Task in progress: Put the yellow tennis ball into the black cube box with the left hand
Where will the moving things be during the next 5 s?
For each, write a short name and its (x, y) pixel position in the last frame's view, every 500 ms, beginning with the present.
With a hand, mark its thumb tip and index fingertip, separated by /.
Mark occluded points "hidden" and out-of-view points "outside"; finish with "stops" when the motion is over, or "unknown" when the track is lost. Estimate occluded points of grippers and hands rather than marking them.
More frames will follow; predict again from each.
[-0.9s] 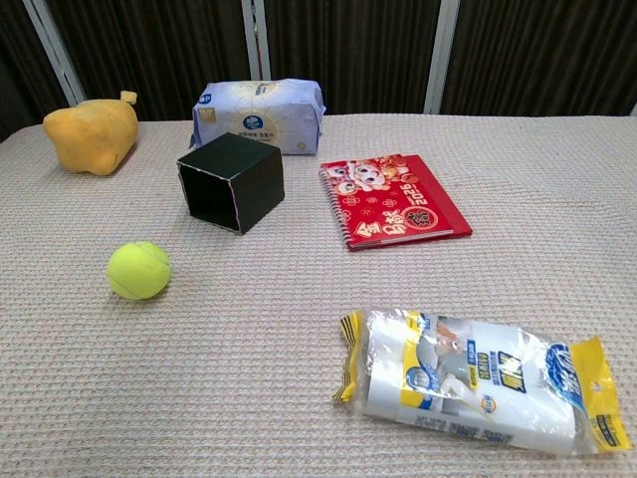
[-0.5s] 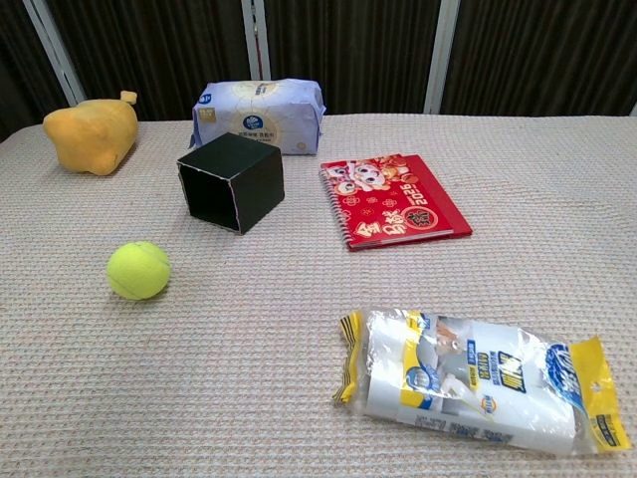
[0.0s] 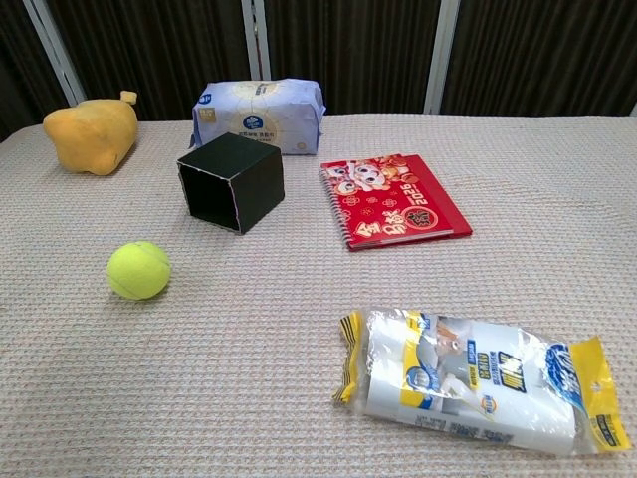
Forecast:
yellow tennis ball: (138, 270) (138, 270) (138, 270) (149, 264) (162, 247) (171, 234) (179, 223) (192, 211) (211, 195) (232, 180) (232, 180)
left robot hand: outside (45, 361)/(65, 353) (90, 342)/(113, 328) (123, 325)/(144, 311) (139, 294)/(161, 278) (149, 286)/(170, 270) (160, 273)/(179, 258) (171, 269)/(197, 247) (177, 270)/(215, 228) (177, 264)/(217, 208) (150, 296)/(209, 210)

